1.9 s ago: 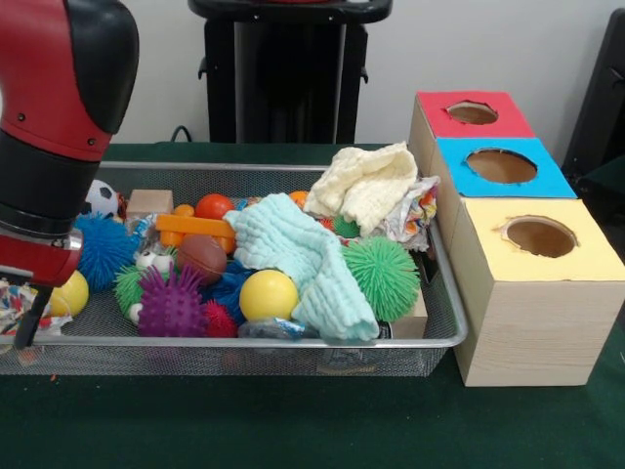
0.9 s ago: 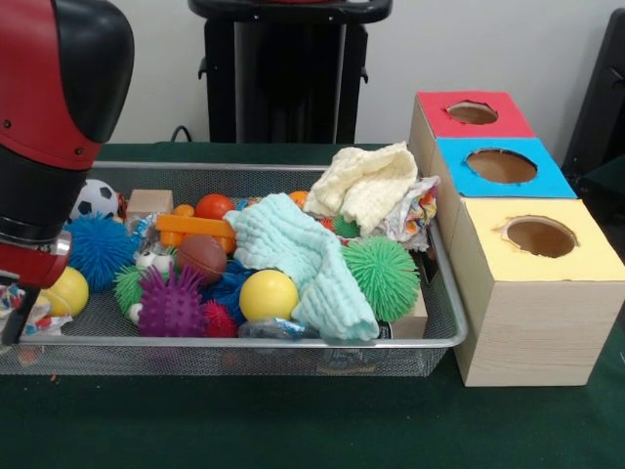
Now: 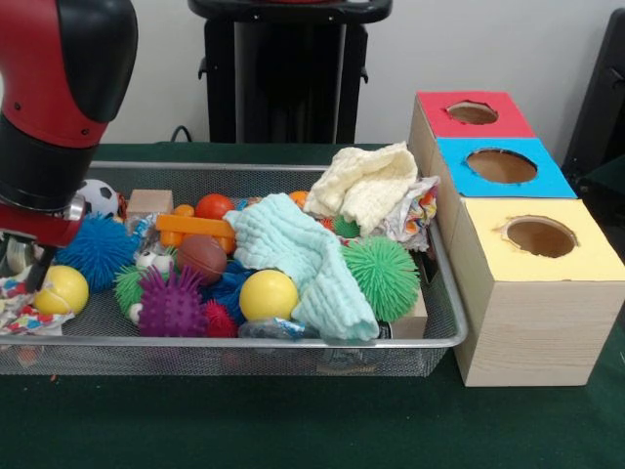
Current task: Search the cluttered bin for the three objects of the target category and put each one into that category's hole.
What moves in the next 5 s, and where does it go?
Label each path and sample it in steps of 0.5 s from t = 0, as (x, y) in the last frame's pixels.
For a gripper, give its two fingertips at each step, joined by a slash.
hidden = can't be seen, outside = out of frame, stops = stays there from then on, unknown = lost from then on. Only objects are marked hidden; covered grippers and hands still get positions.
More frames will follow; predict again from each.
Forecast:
crumpled polka-dot paper: (17, 311) (18, 309) (15, 310) (10, 325) (12, 333) (49, 329) (111, 323) (133, 323) (127, 329) (87, 336) (31, 338)
yellow ball: (61, 292) (61, 292) (58, 296) (64, 294) (72, 298) (100, 302) (132, 286) (135, 283) (127, 285) (113, 292) (100, 296)
green spiky toy with eyes: (146, 282) (146, 282) (146, 282) (146, 282) (146, 282) (147, 280) (161, 257) (161, 252) (160, 251) (157, 254) (154, 258)
purple spiky toy: (171, 310) (171, 310) (171, 310) (171, 310) (171, 310) (171, 310) (179, 310) (193, 312) (192, 314) (174, 314) (164, 313)
gripper: (18, 291)/outside (35, 300)/outside (27, 311)/outside (20, 344)/outside (4, 354)/(4, 354) (46, 348)/(46, 348) (128, 337)/(128, 337) (160, 337)/(160, 337) (139, 348)/(139, 348) (86, 362)/(86, 362) (23, 360)/(23, 360)

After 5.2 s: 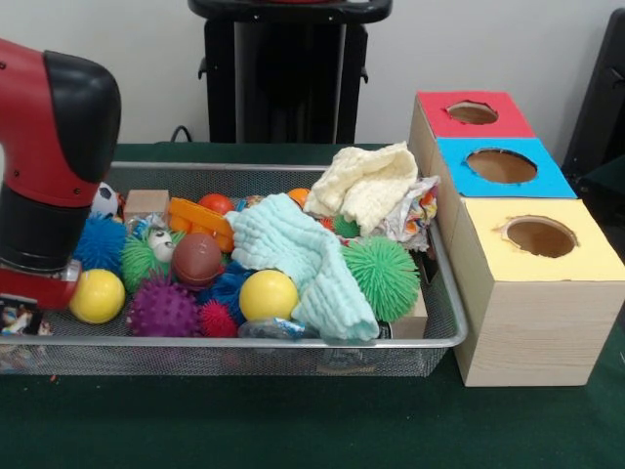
crumpled polka-dot paper: (12, 338) (12, 339) (37, 323) (78, 305) (96, 298) (103, 293) (103, 278) (97, 263) (76, 283) (69, 291) (62, 295)
yellow ball: (97, 296) (93, 297) (98, 295) (116, 287) (120, 288) (124, 288) (117, 287) (111, 288) (104, 290) stops
gripper: (2, 358)/outside (18, 366)/outside (46, 346)/(10, 341) (111, 308)/(77, 305) (128, 298)/(93, 296) (141, 295)/(104, 294) (142, 262)/(106, 263) (129, 235)/(94, 237) (97, 234)/(60, 236) (67, 247)/(30, 248) (108, 198)/(72, 200)

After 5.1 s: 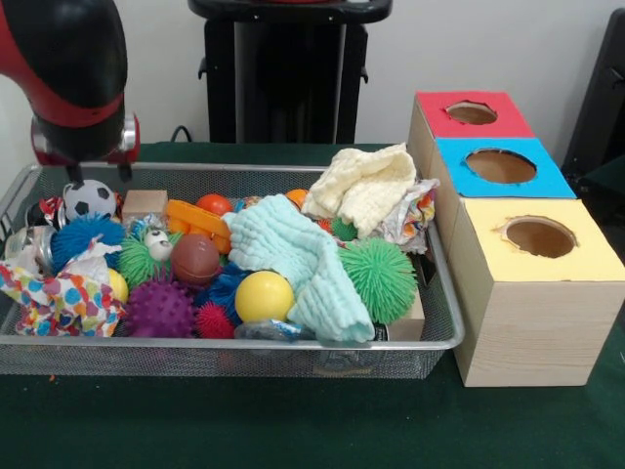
crumpled polka-dot paper: (61, 296) (61, 298) (61, 298) (61, 298) (60, 299) (60, 302) (66, 313) (73, 317) (79, 318) (77, 316) (74, 316)
yellow ball: (103, 290) (103, 290) (103, 290) (103, 290) (102, 295) (102, 303) (107, 320) (114, 324) stops
blue spiky ball: (88, 250) (88, 250) (88, 252) (89, 257) (83, 265) (73, 275) (57, 290) (56, 295) (86, 290) (122, 281) (124, 279)
green spiky toy with eyes: (147, 259) (147, 259) (147, 259) (147, 259) (147, 260) (146, 262) (146, 265) (146, 265) (153, 263) (160, 258) (158, 256)
purple spiky toy: (160, 312) (160, 312) (160, 312) (160, 312) (160, 312) (161, 312) (168, 312) (174, 311) (181, 310) stops
brown toy football: (195, 259) (195, 259) (195, 259) (195, 259) (194, 259) (194, 260) (197, 260) (201, 259) (202, 258) (209, 255) (209, 253)
crushed silver can: (32, 255) (32, 255) (32, 256) (31, 259) (27, 268) (20, 284) (4, 317) (0, 322) (2, 321) (4, 318) (5, 317)
gripper: (114, 182)/(79, 185) (111, 148)/(76, 149) (94, 233)/(59, 236) (104, 250)/(71, 254) (99, 257)/(66, 260) (64, 283)/(64, 283) (25, 327)/(25, 327) (34, 331)/(29, 330) (93, 324)/(58, 322) (169, 258)/(135, 260) (176, 239)/(143, 241)

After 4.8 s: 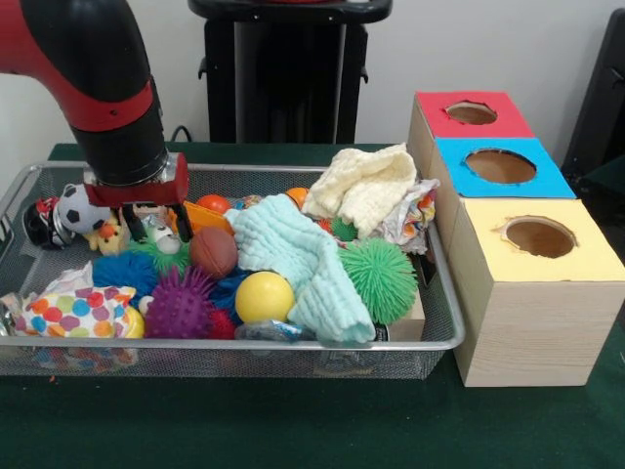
green spiky toy with eyes: (159, 256) (156, 256) (152, 255) (147, 251) (147, 250) (146, 250) (144, 248) (138, 248) (147, 250) stops
brown toy football: (213, 252) (205, 253) (200, 254) stops
yellow plush duck: (106, 235) (106, 236) (105, 236) (105, 236) (105, 236) (104, 235) (101, 235) (89, 231) stops
gripper: (176, 244)/(142, 246) (169, 238)/(136, 240) (150, 239)/(116, 241) (129, 242)/(94, 243) (126, 236)/(91, 237) (126, 250)/(92, 251) (120, 248)/(86, 251) (95, 254)/(59, 256) (81, 255)/(46, 258) (85, 266)/(50, 270) (93, 271)/(59, 276)

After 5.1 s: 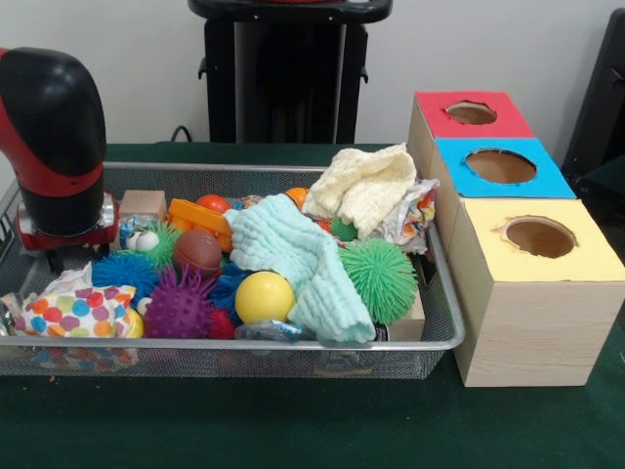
yellow plush duck: (92, 232) (93, 231) (93, 218) (93, 209) (94, 207) (96, 205) (99, 210) (100, 213) (100, 214) (99, 216) (97, 219)
gripper: (94, 271)/(60, 276) (96, 268)/(62, 273) (97, 248)/(63, 253) (86, 214)/(51, 217) (98, 210)/(64, 214) (108, 199)/(76, 205) (119, 211)/(88, 217) (120, 214)/(89, 220) (120, 215)/(88, 221) (120, 215)/(88, 223) (115, 216)/(84, 226)

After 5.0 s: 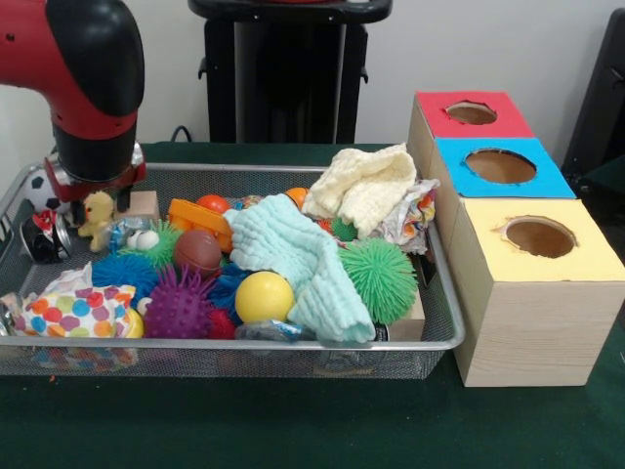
small soccer ball: (49, 192) (46, 193) hidden hidden hidden hidden hidden hidden hidden (61, 239) (52, 243)
crushed black and red can: (46, 237) (41, 238) (40, 239) (39, 240) (39, 240) (40, 242) (40, 242) (39, 242) (37, 251) (33, 267) (28, 274)
yellow plush duck: (97, 219) (77, 223) (76, 224) (75, 224) (79, 224) (88, 220) (87, 221) (85, 224) (93, 218) (107, 208) (103, 218)
wooden block: (137, 210) (121, 221) (121, 221) (121, 221) (129, 222) (137, 219) (135, 219) (131, 219) (133, 221) (139, 221) (141, 222)
crushed clear plastic bottle: (128, 235) (94, 248) (93, 248) (92, 248) (89, 250) stops
gripper: (115, 216)/(84, 226) (87, 218)/(59, 233) (85, 218)/(59, 236) (85, 220)/(59, 237) (91, 225)/(63, 242) (102, 218)/(75, 237) (100, 221)/(73, 239) (95, 222)/(68, 240) (107, 213)/(80, 231) (133, 194)/(109, 213) (121, 211)/(95, 229)

